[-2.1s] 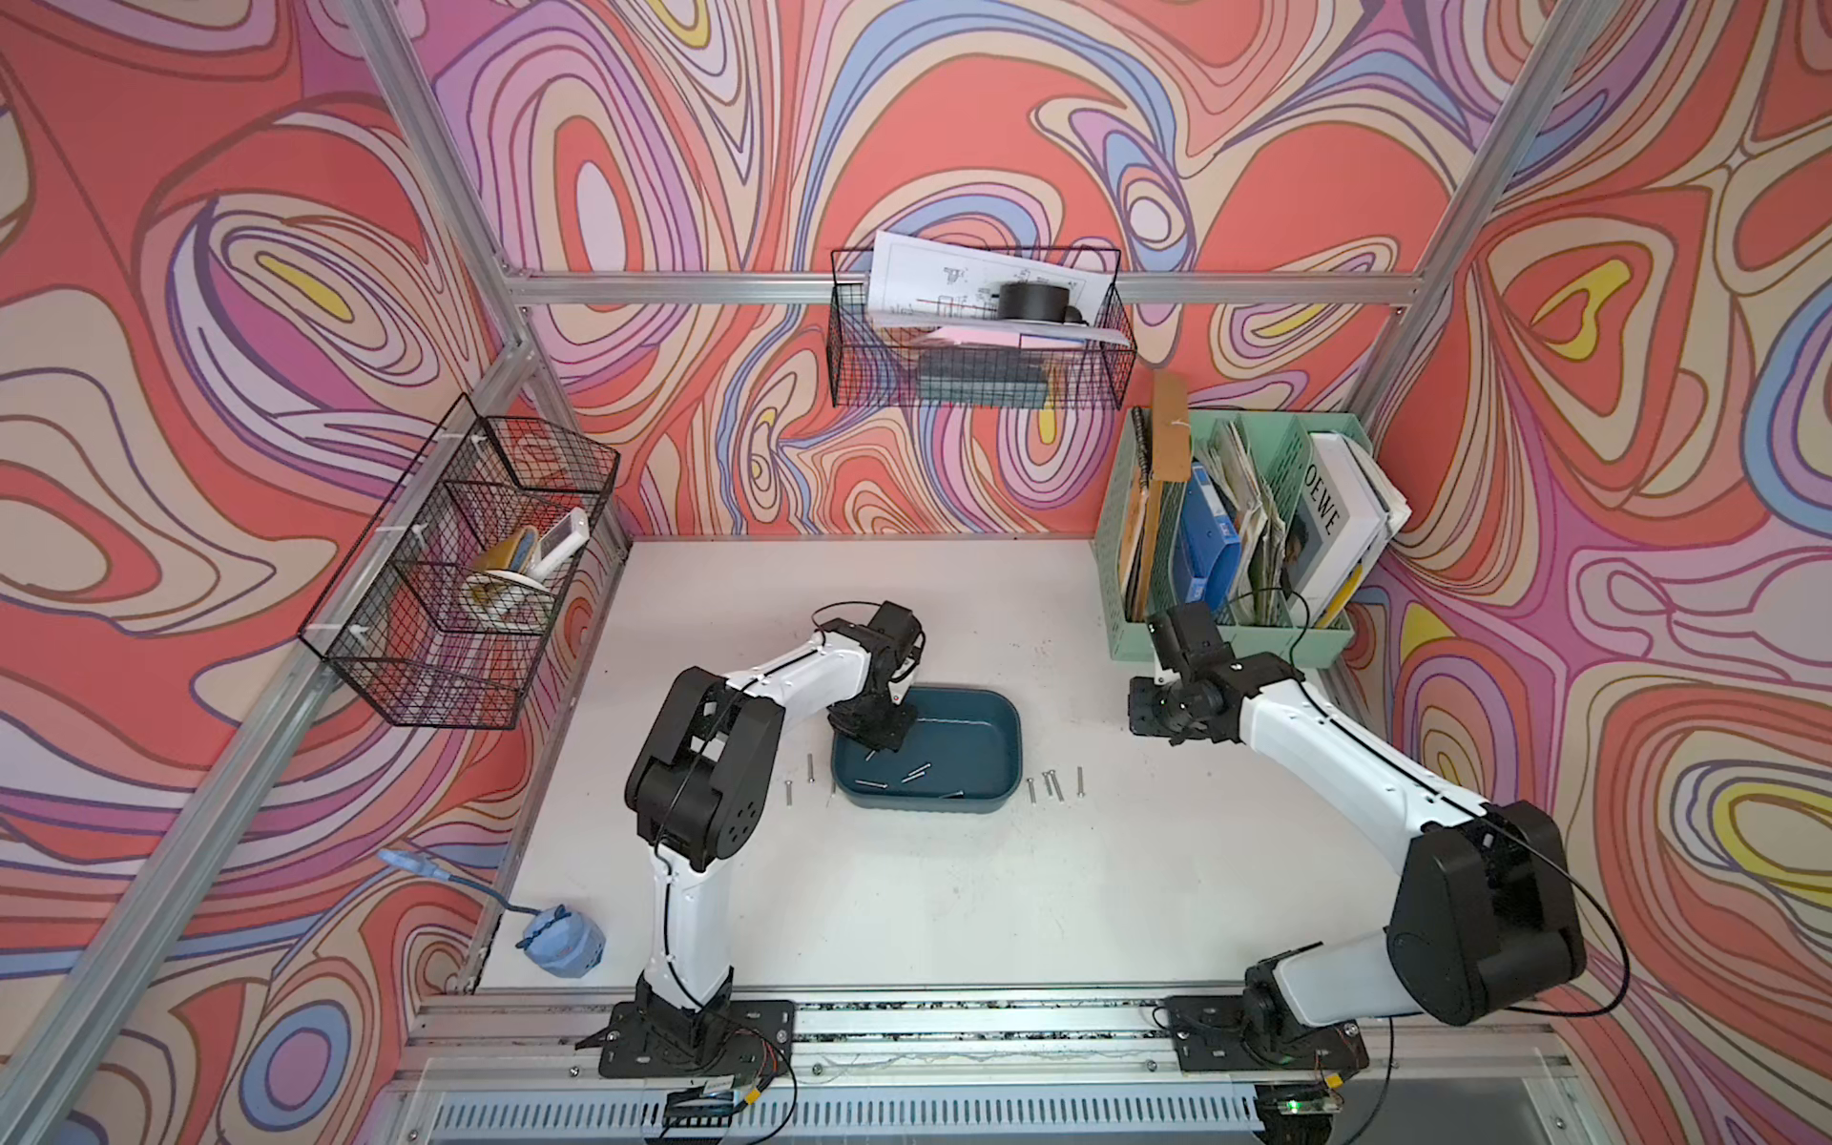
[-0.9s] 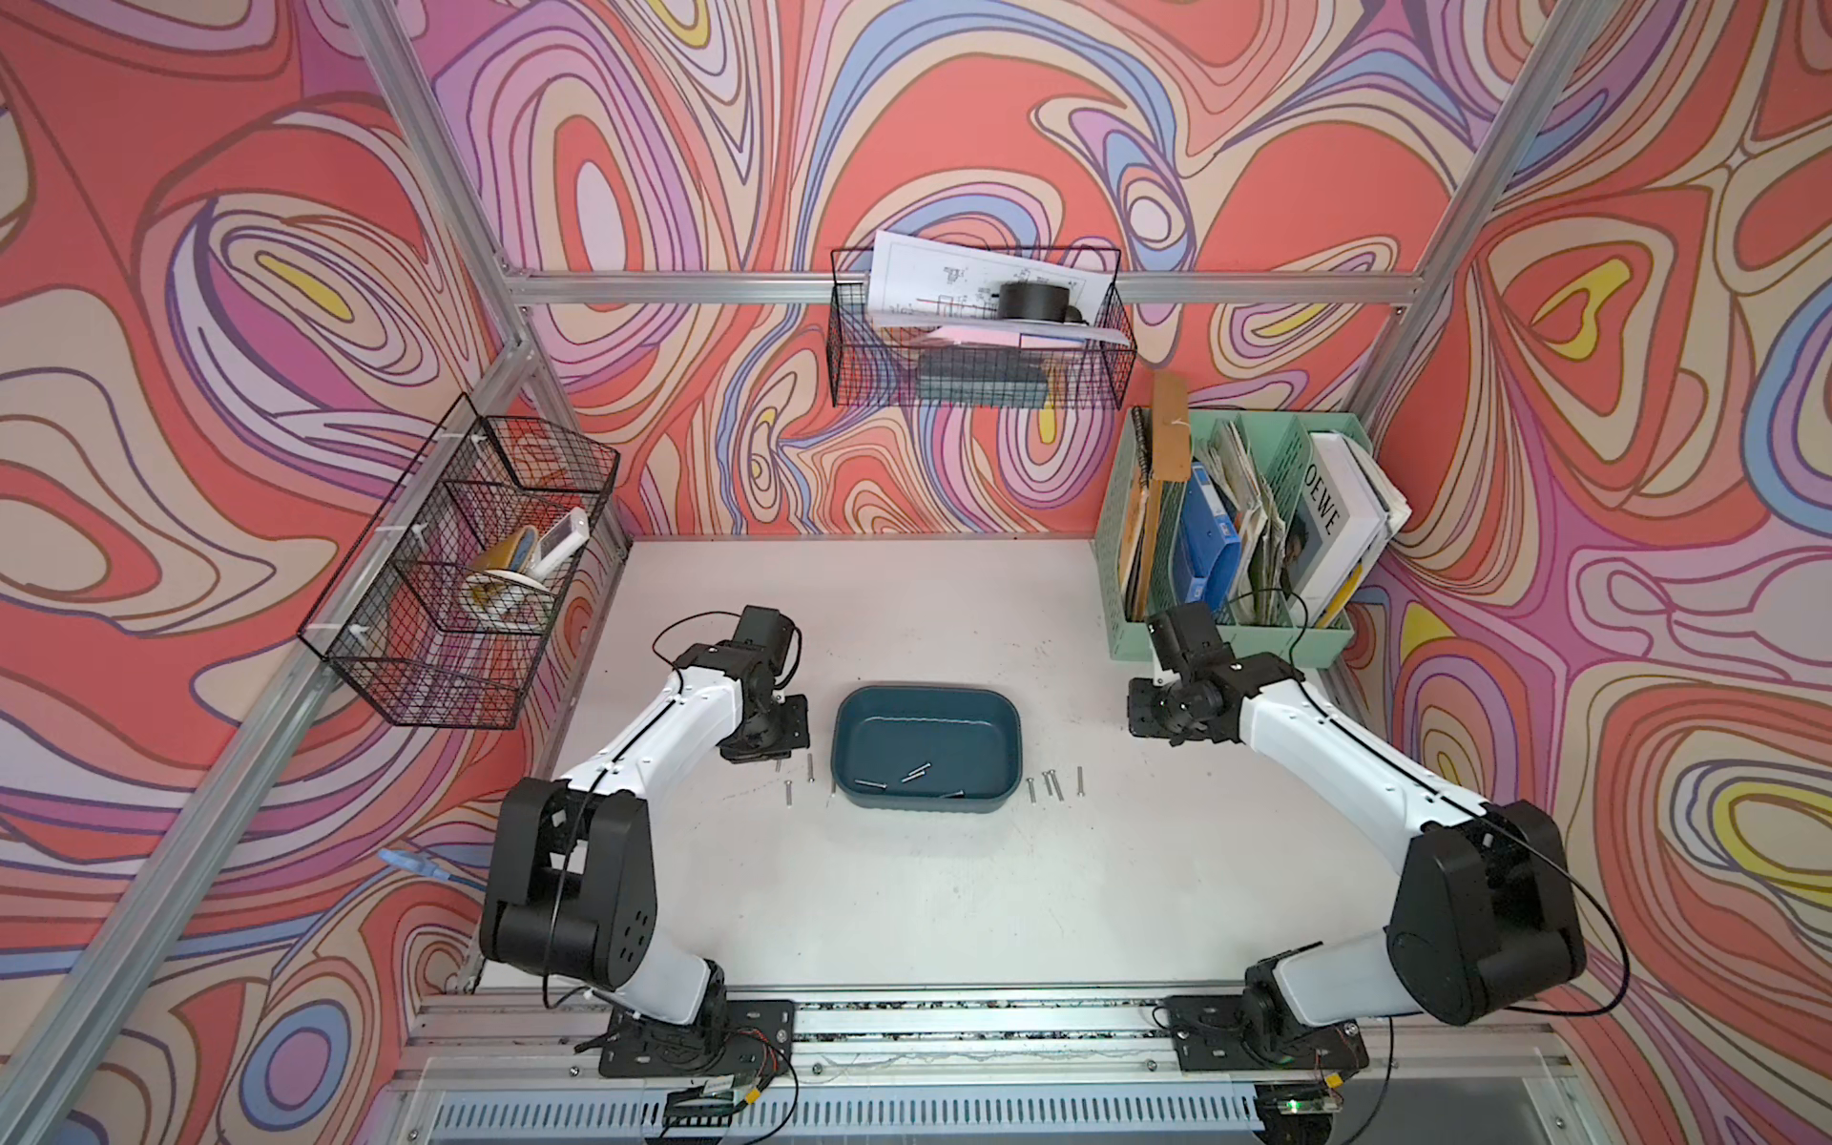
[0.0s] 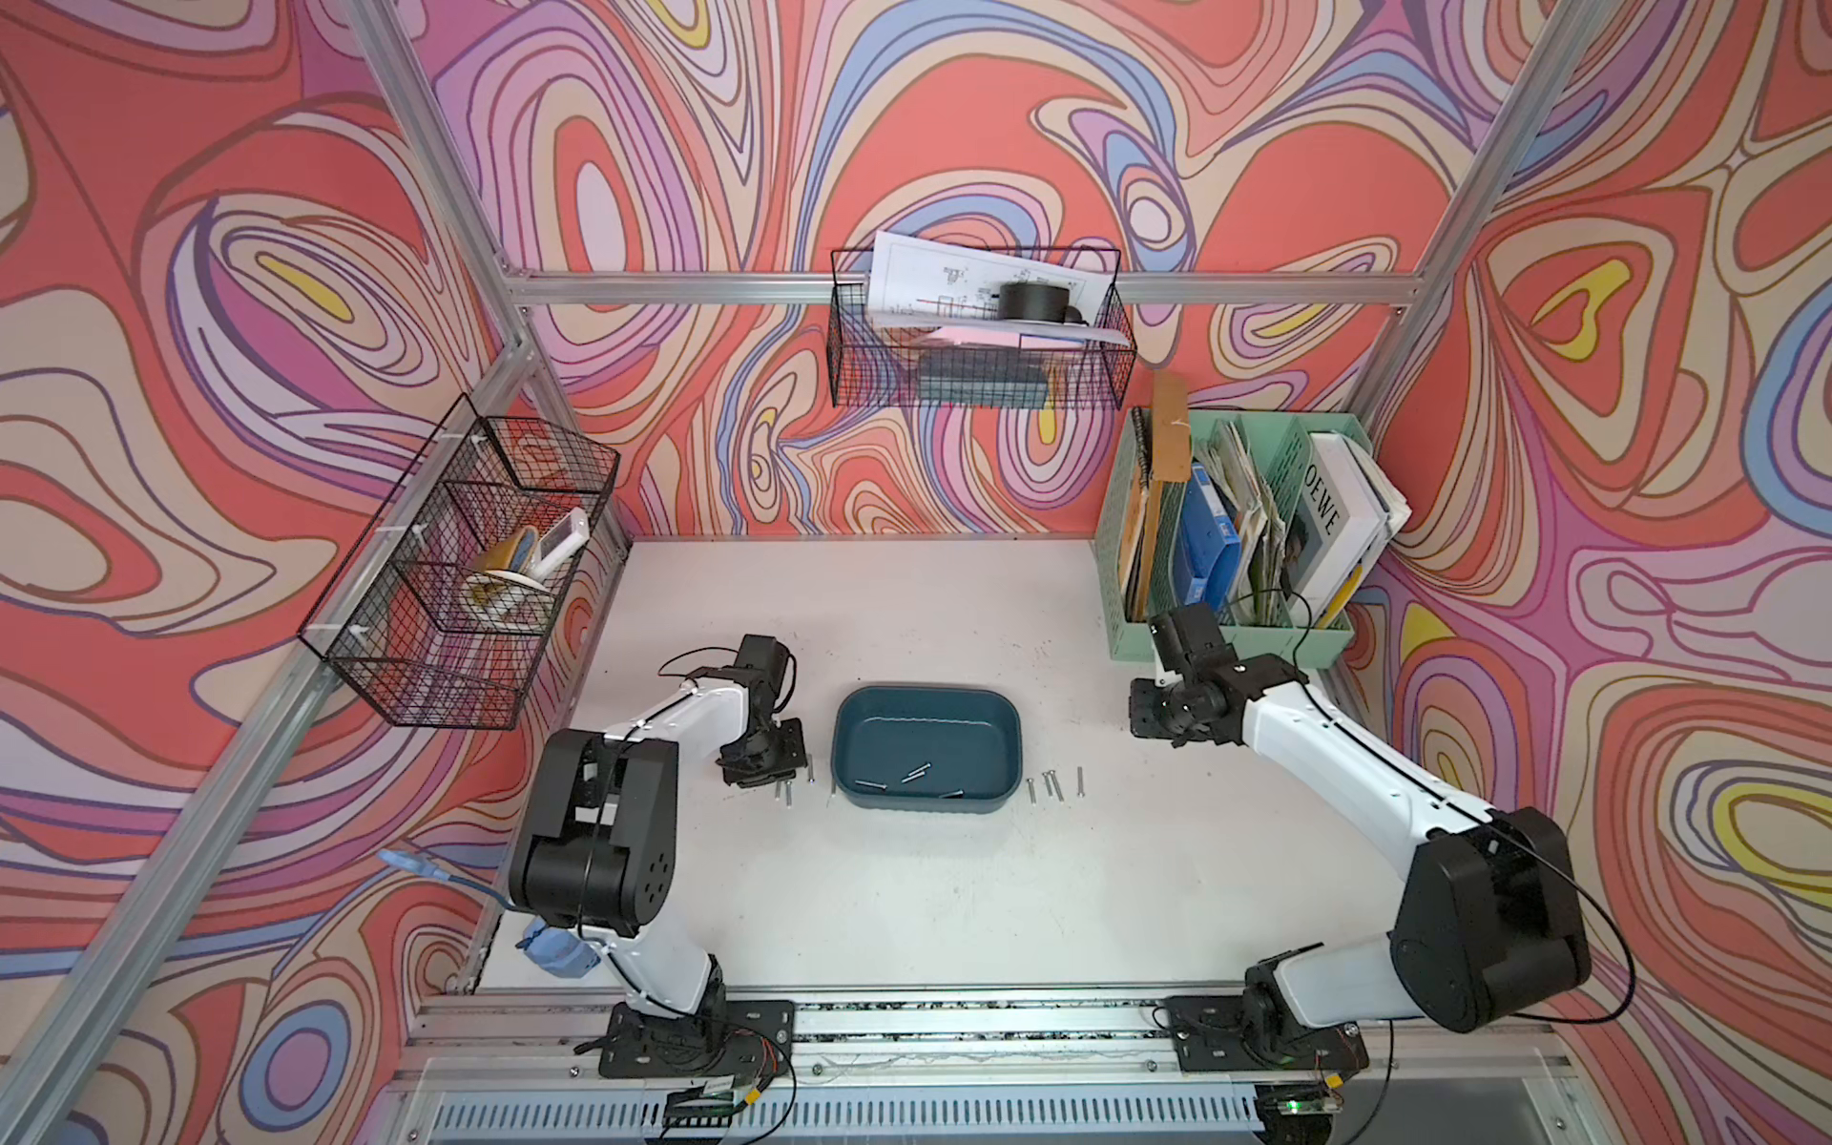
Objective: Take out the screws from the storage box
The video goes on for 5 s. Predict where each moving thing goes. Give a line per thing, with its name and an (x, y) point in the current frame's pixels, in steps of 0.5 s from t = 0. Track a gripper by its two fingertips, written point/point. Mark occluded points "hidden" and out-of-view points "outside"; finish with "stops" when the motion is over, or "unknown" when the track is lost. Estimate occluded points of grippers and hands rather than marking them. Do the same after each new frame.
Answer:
small silver screw: (916, 773) (916, 773) (916, 773) hidden hidden hidden (919, 764) (916, 764) (913, 759) (903, 736) (818, 741)
robot's left gripper: (773, 779)/(787, 775) (760, 720)/(784, 715) (904, 699)/(927, 710) (914, 751)/(936, 767) (911, 773)/(930, 788) (924, 768)/(929, 771) (924, 759)/(930, 763) (927, 752)/(930, 754) (922, 745)/(926, 748) (918, 727)/(922, 730) (808, 678)/(814, 678)

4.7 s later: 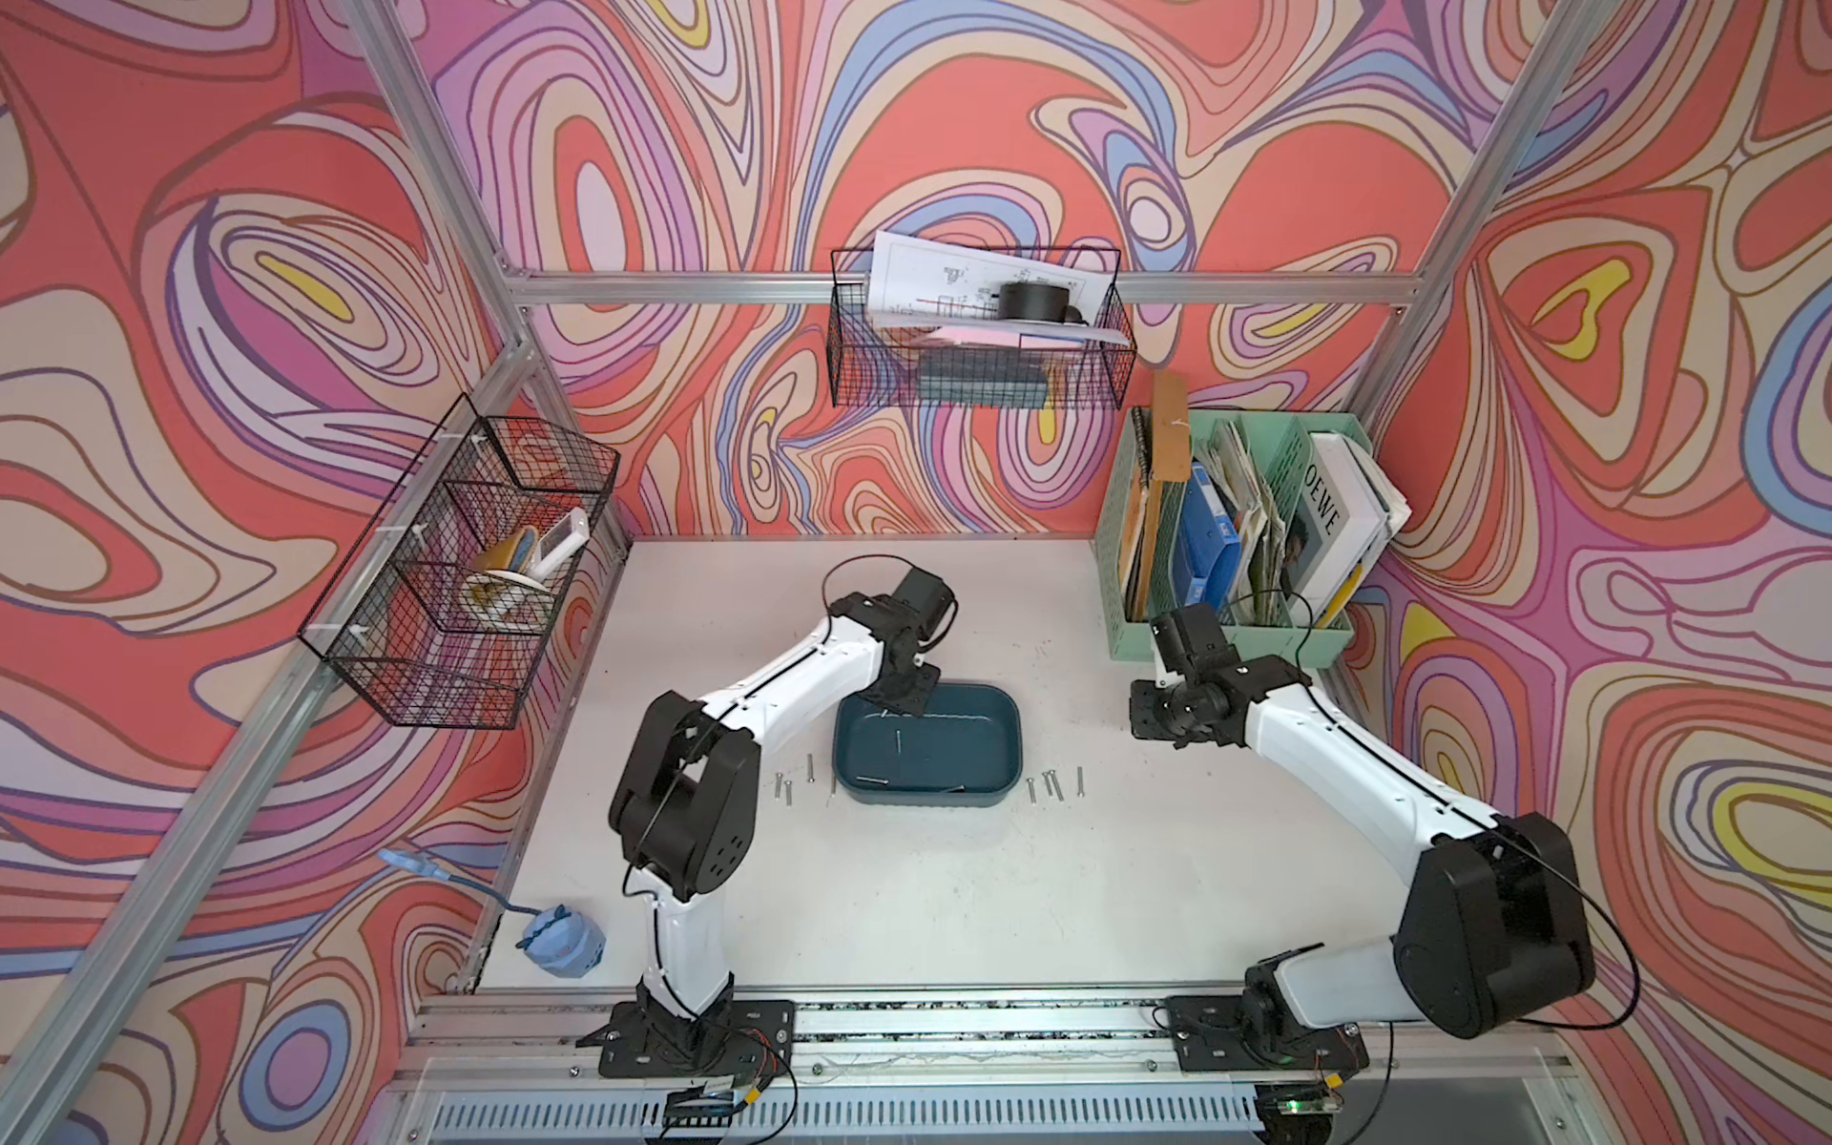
small silver screw: (899, 727) (764, 750) (764, 784) (770, 787) (773, 784) (773, 784) (773, 784) (773, 784) (773, 784) (773, 784) hidden
robot's left gripper: (896, 696)/(900, 698) (774, 732)/(779, 731) (767, 773)/(772, 772) (764, 778)/(776, 775) (754, 752)/(775, 745) (858, 686)/(882, 680) (864, 727)/(887, 720) (863, 742)/(885, 736) (873, 739)/(892, 733) stops

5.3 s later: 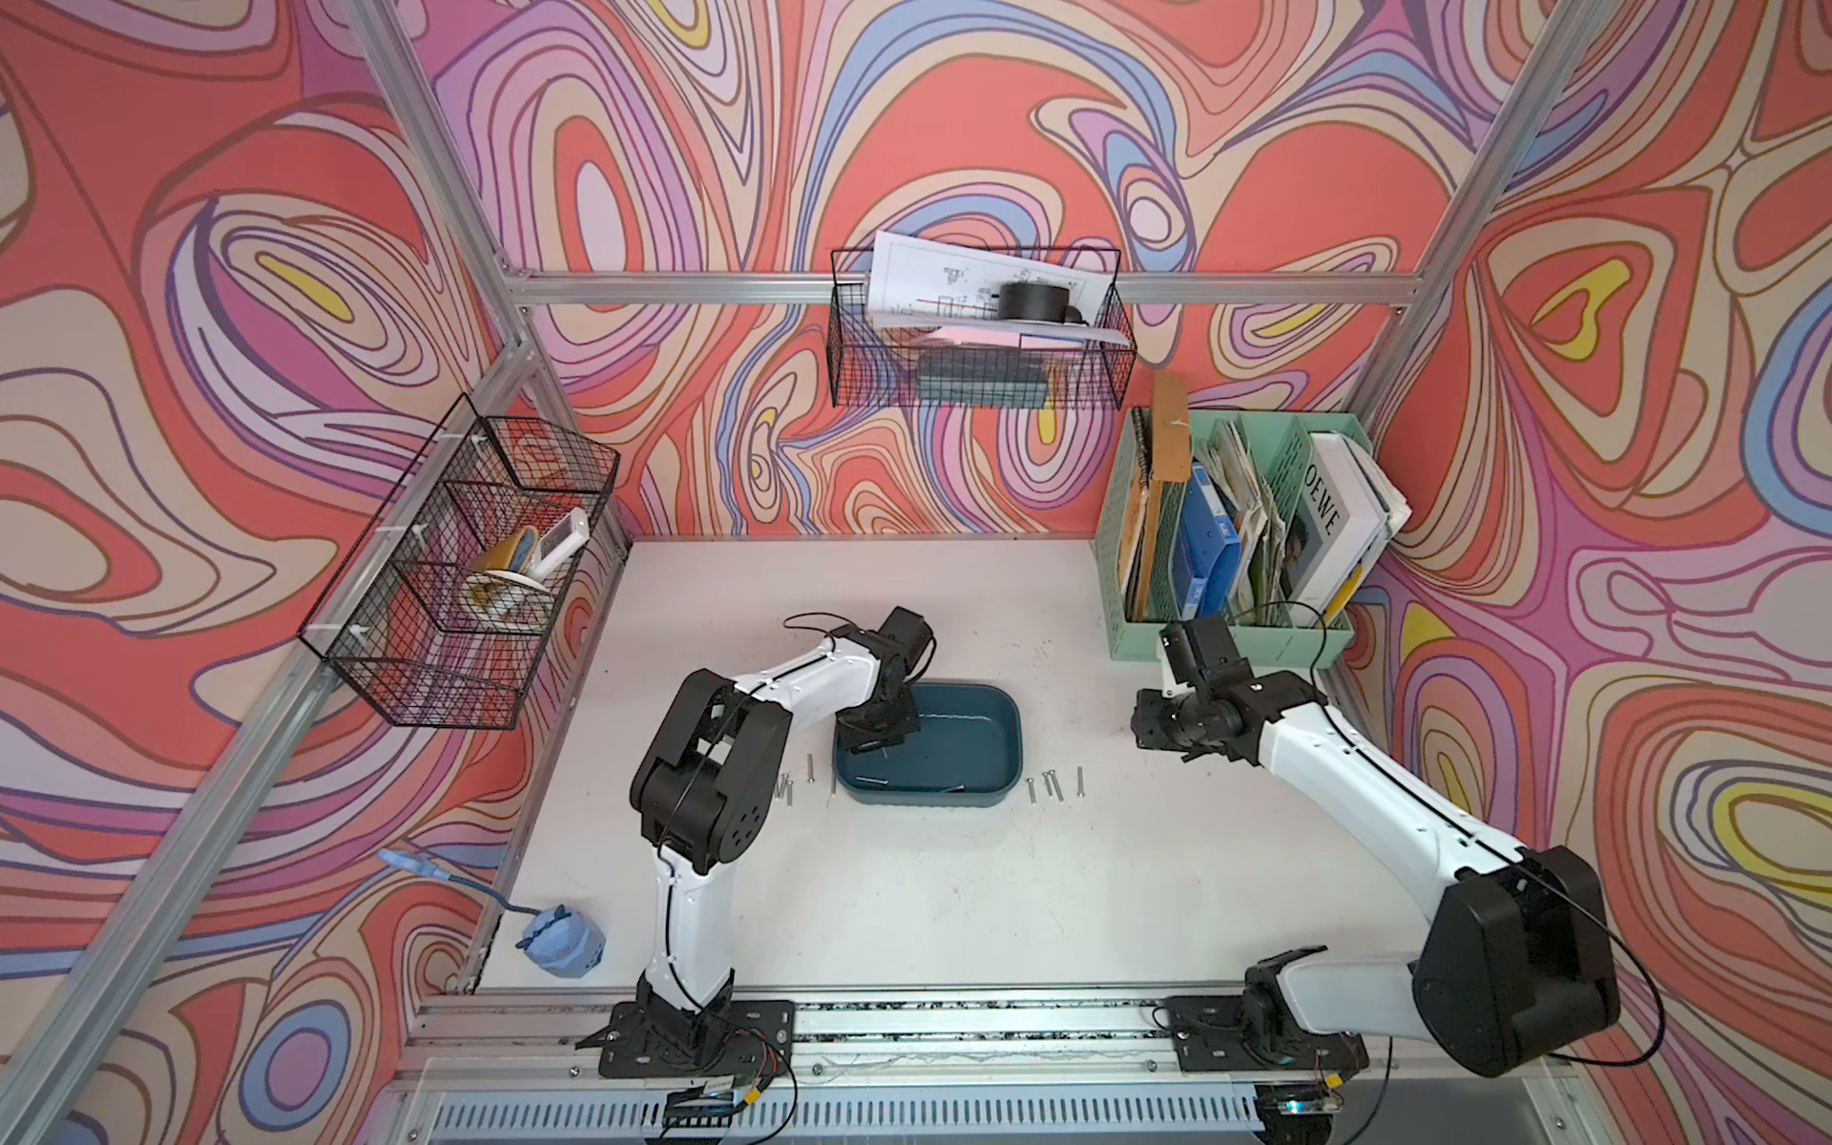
small silver screw: hidden hidden hidden (896, 741) (896, 741) (893, 740) (865, 735) (796, 739) (785, 764) stops
robot's left gripper: (879, 745)/(886, 743) (883, 745)/(887, 743) (889, 745)/(893, 745) (893, 735)/(897, 735) (896, 732)/(900, 732) (894, 734)/(898, 734) (879, 720)/(883, 720) (792, 719)/(797, 718) (786, 762)/(790, 761) (794, 760)/(801, 758) (791, 759)/(807, 756)

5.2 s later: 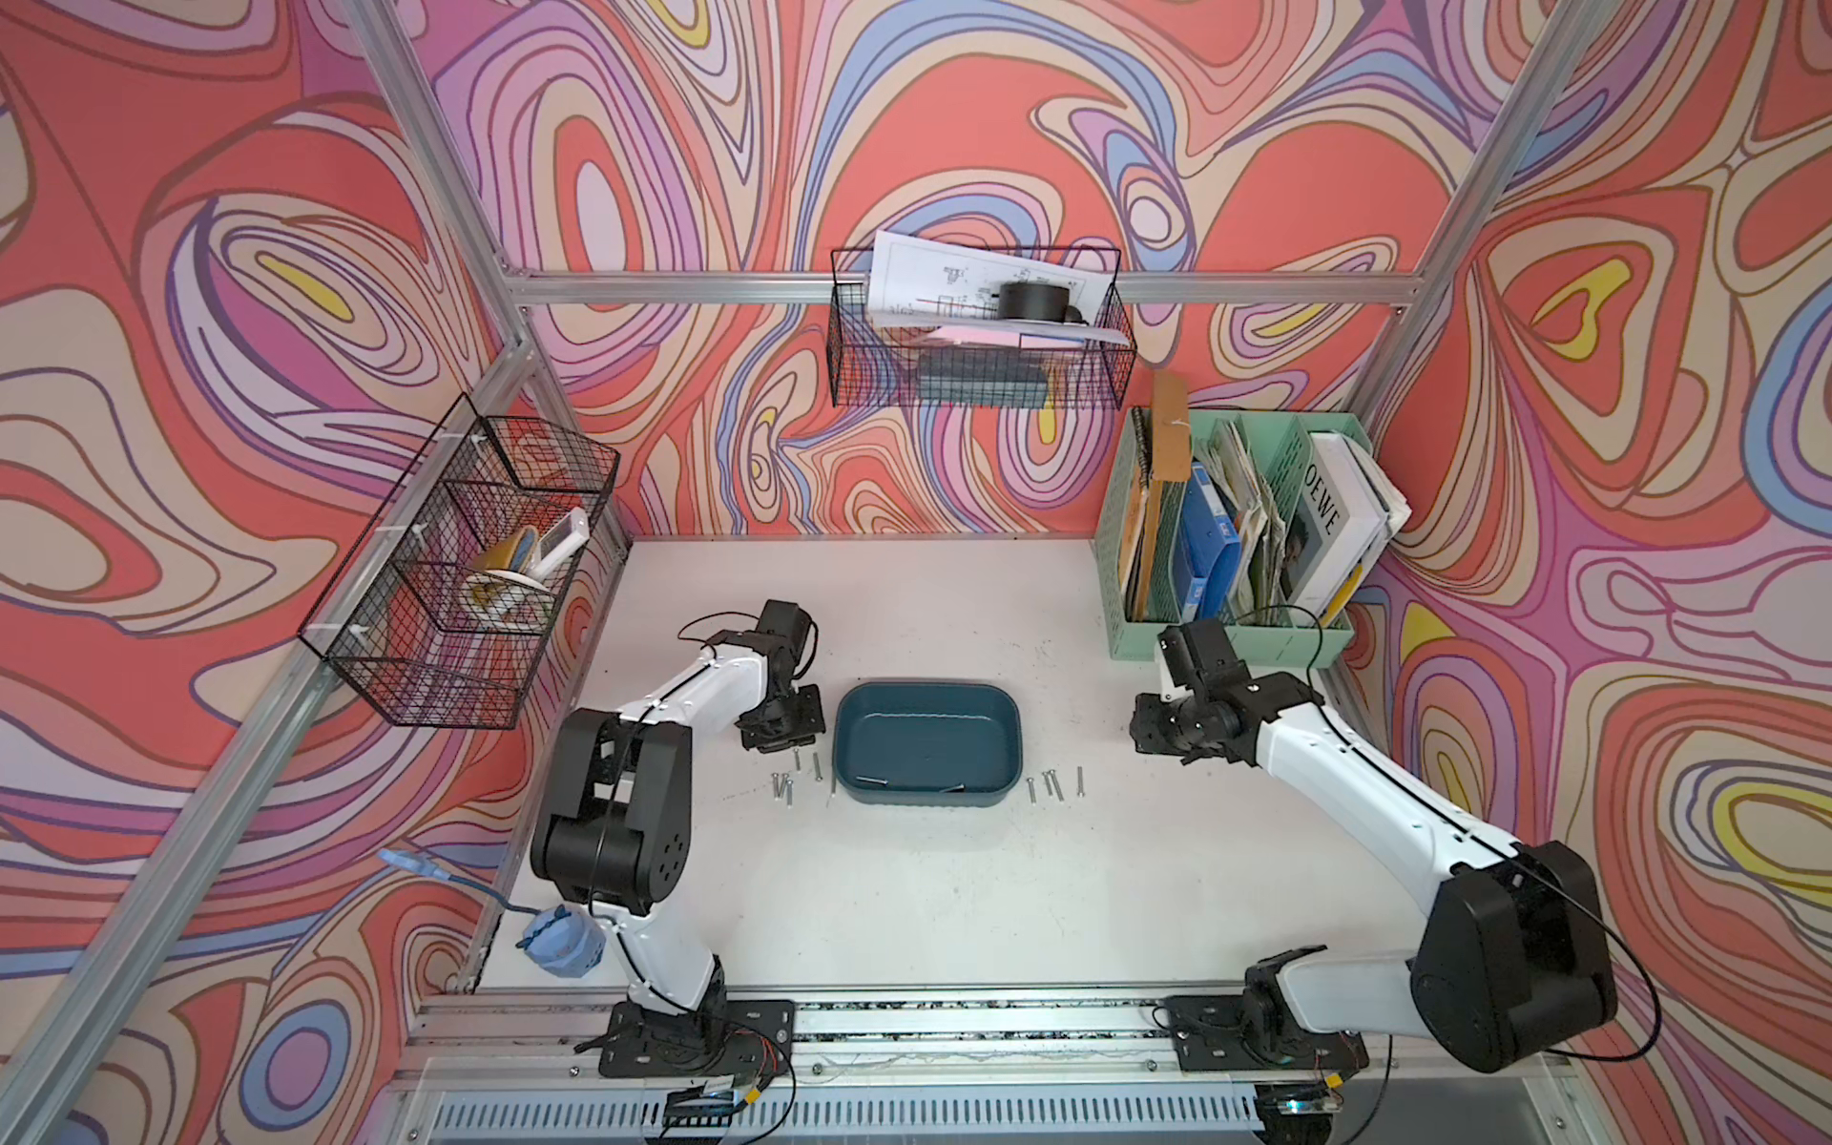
small silver screw: (873, 781) (873, 781) (873, 781) (873, 781) (873, 782) (873, 784) (878, 782) (881, 779) (883, 760) (891, 744) (894, 759)
small silver screw: (956, 787) (956, 787) (956, 787) (956, 787) (956, 787) hidden hidden hidden hidden (901, 739) (897, 753)
robot's left gripper: (789, 745)/(805, 741) (785, 704)/(809, 697) (817, 719)/(844, 712) (818, 747)/(844, 740) (825, 773)/(850, 766) (839, 781)/(854, 777) (844, 779)/(853, 776) (847, 774)/(855, 771) (842, 763)/(851, 760) (837, 776)/(858, 769) (865, 710)/(893, 712)
robot's right gripper: (1135, 730)/(1166, 734) (1134, 723)/(1165, 726) (1118, 689)/(1150, 690) (1010, 721)/(1034, 711) (959, 771)/(983, 759) (961, 803)/(987, 791) (928, 782)/(947, 774) (907, 753)/(922, 746) (914, 748)/(938, 737) (913, 745)/(938, 735) (970, 705)/(997, 699)

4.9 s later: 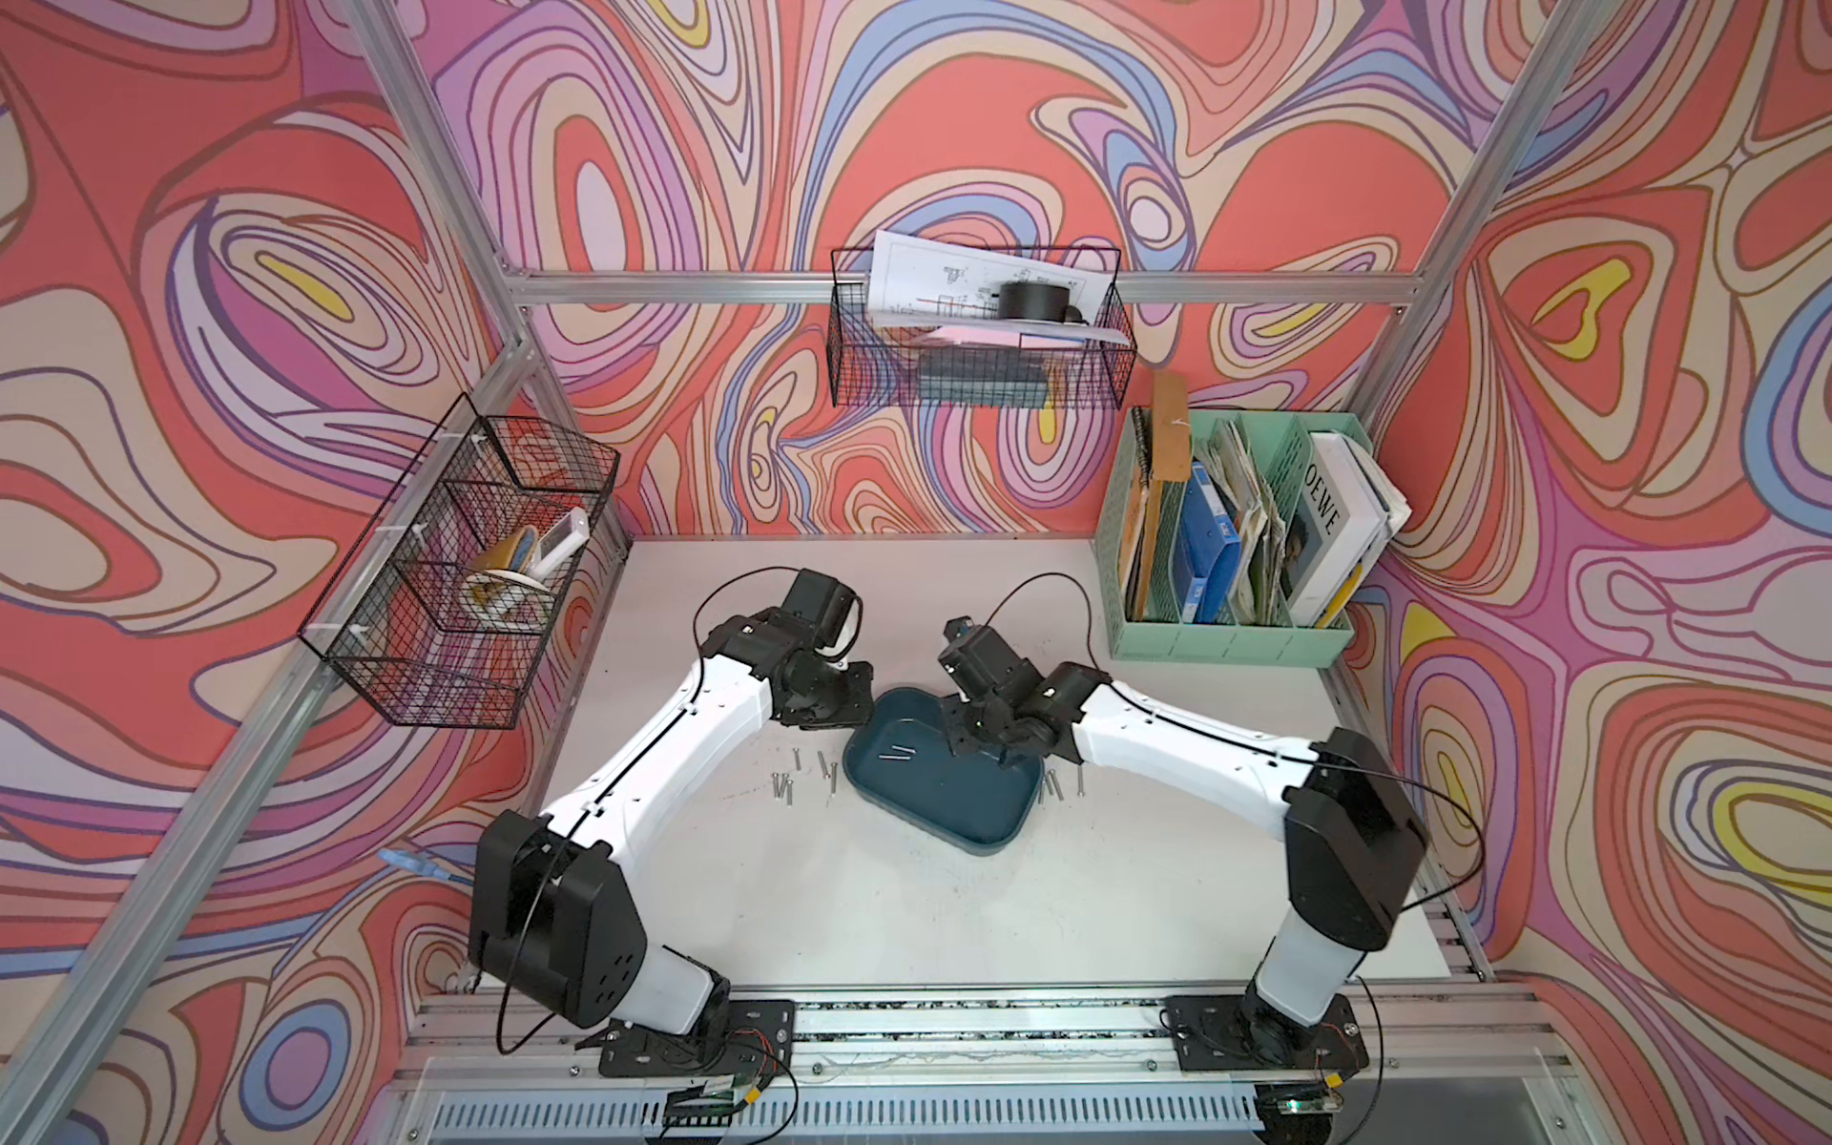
small silver screw: (899, 750) (889, 764) hidden hidden (879, 787) (884, 793) (894, 783) stops
robot's left gripper: (845, 715)/(873, 713) (890, 717)/(911, 727) (873, 777)/(897, 779) (867, 773)/(893, 771) (866, 783)/(887, 780) (885, 780)/(894, 779) (902, 768)/(913, 766) (914, 757)/(920, 756) (916, 759)/(924, 757) (920, 755)/(923, 755) (900, 729)/(903, 729)
robot's right gripper: (945, 722)/(971, 714) (1072, 705)/(1102, 706) (1115, 724)/(1146, 727) (1141, 725)/(1172, 729) (1157, 727)/(1190, 730) (1161, 718)/(1194, 719) stops

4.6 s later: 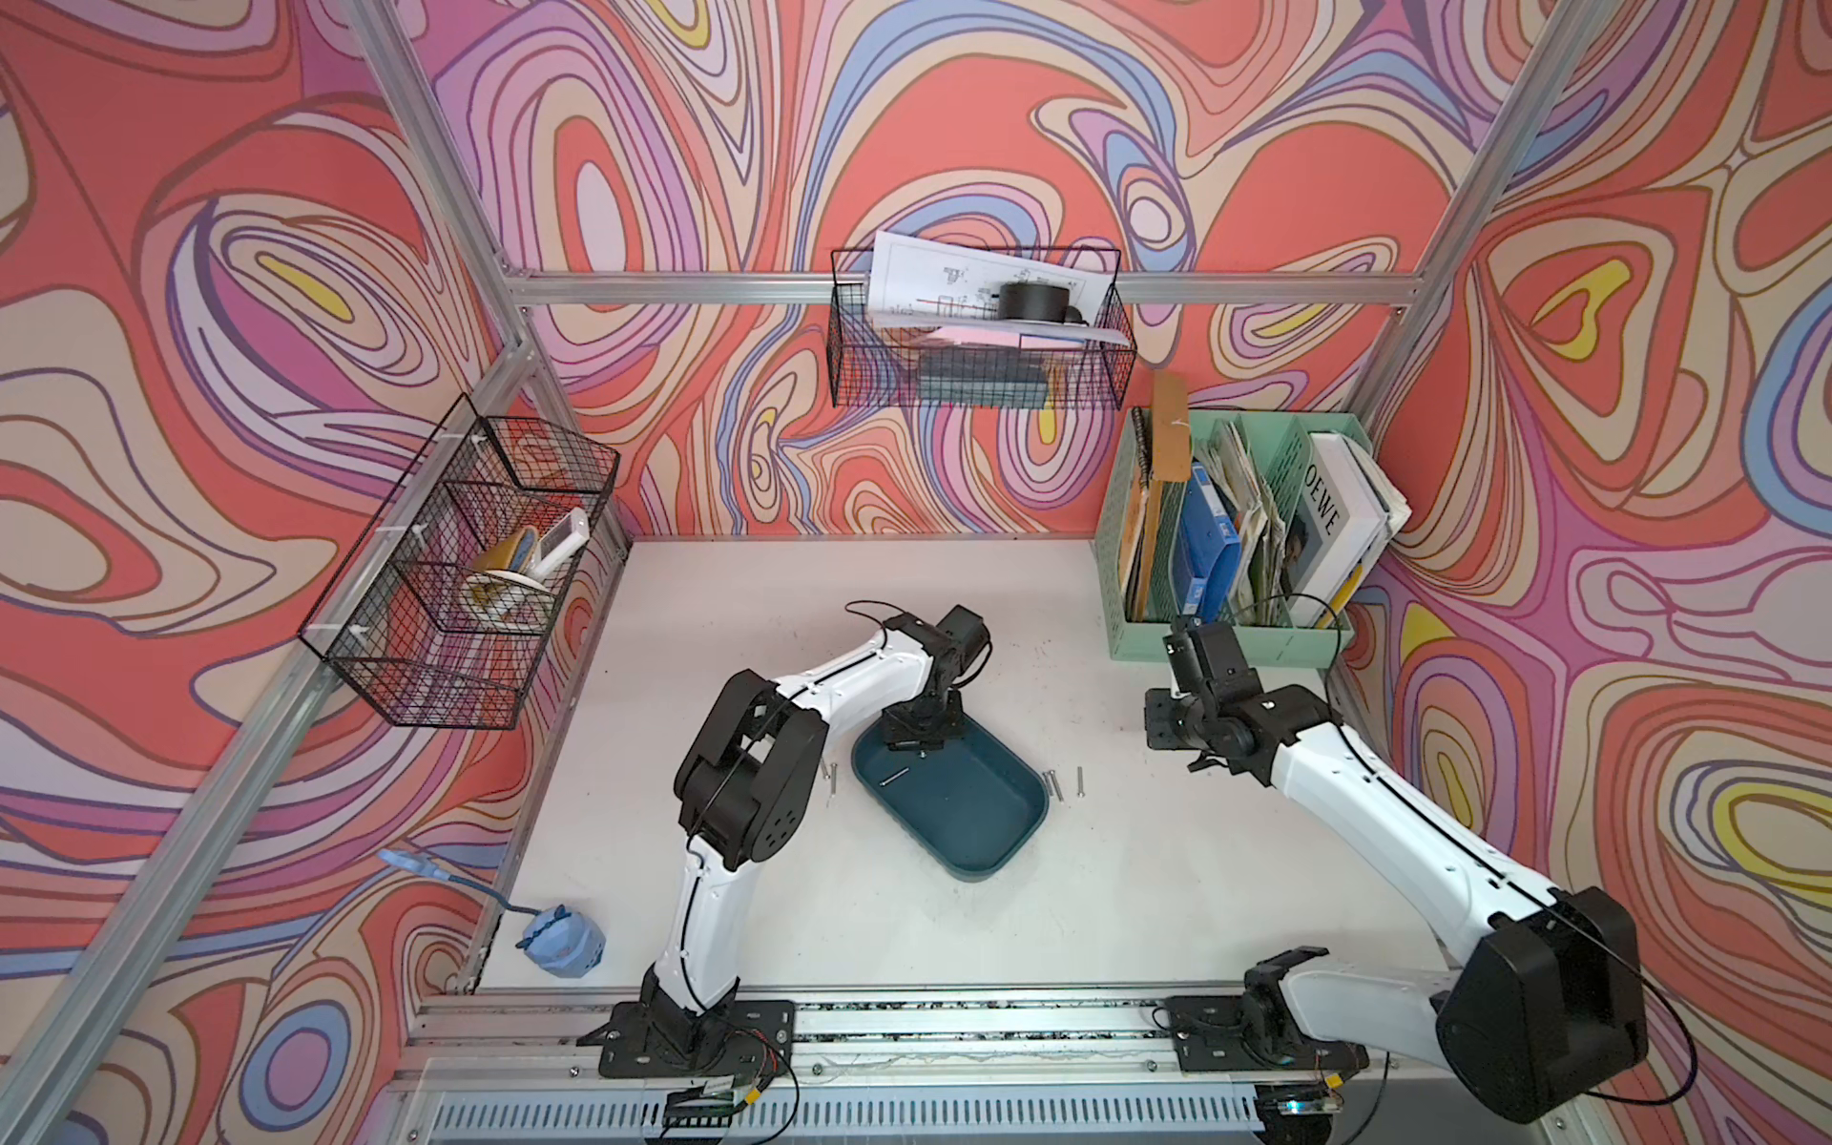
small silver screw: (922, 750) (879, 733) (799, 747) (810, 770) (810, 774) (810, 776) (810, 776) (810, 776) hidden hidden hidden
robot's left gripper: (922, 748)/(925, 748) (881, 723)/(884, 723) (803, 738)/(807, 737) (811, 768)/(814, 768) (812, 778)/(815, 777) (799, 774)/(818, 772) (850, 697)/(873, 700) (899, 748)/(917, 758) (889, 775)/(907, 788) (891, 765)/(910, 778) (889, 757)/(903, 765)

